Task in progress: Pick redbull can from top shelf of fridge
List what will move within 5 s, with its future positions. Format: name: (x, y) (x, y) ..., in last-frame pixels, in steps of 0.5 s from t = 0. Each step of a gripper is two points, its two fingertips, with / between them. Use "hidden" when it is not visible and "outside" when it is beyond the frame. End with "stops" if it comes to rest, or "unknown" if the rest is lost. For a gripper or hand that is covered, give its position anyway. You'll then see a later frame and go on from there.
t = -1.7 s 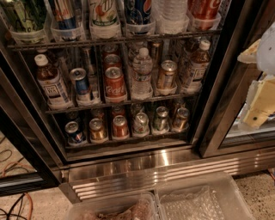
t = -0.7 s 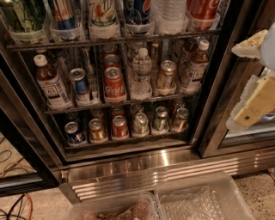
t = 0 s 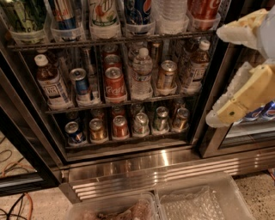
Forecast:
robot gripper with yellow padded fingers: (208, 122)/(217, 33) (184, 118)/(200, 34) (160, 114)/(182, 36) (136, 109)/(165, 34) (114, 102)/(148, 24) (96, 96)/(134, 16) (81, 93)/(127, 20) (67, 90)/(121, 27) (51, 83)/(111, 25) (38, 77)/(102, 21) (31, 74)/(97, 21)

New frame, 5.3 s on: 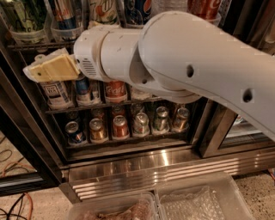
robot gripper with yellow padded fingers: (25, 71)/(92, 22) (10, 67)/(80, 21) (4, 66)/(74, 17) (5, 66)/(74, 15) (9, 67)/(79, 16) (12, 66)/(83, 17) (13, 65)/(86, 16) (6, 57)/(81, 12) (0, 43)/(69, 4) (14, 35)/(64, 6) (25, 39)/(79, 10)

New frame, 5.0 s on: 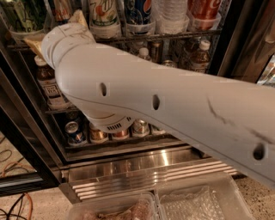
robot gripper with yellow padded fingers: (25, 39)/(79, 10) (29, 34)/(83, 9) (27, 29)/(77, 7) (28, 28)/(75, 8) (34, 31)/(79, 10) (36, 26)/(79, 7) (35, 22)/(82, 3) (38, 20)/(81, 3) (41, 13)/(85, 0) (41, 11)/(82, 1) (47, 15)/(76, 3)

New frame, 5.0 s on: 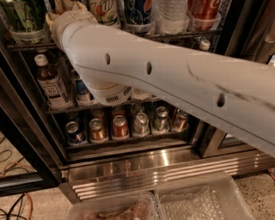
blue and silver Red Bull can: (64, 15) (63, 15) (63, 15) (63, 15) (62, 15) (58, 12) (53, 13) (52, 16) (50, 17) (41, 5) hidden
robot gripper with yellow padded fingers: (47, 15)/(76, 3) (47, 16)/(76, 4) (46, 16)/(76, 4) (46, 16)/(75, 4) (45, 16)/(74, 4) (41, 14)/(70, 1) (36, 15)/(66, 2) (35, 17)/(65, 4) (34, 19)/(64, 5) (22, 5)/(55, 1) (13, 0)/(47, 0)

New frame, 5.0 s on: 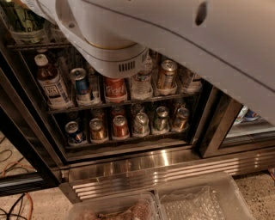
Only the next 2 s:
blue and silver Red Bull can: hidden (37, 24) (43, 43) (50, 61) (51, 61)
robot gripper with yellow padded fingers: (13, 0)/(47, 0) (17, 26)/(53, 11) (26, 54)/(62, 32) (34, 73)/(69, 49) (36, 74)/(70, 50)

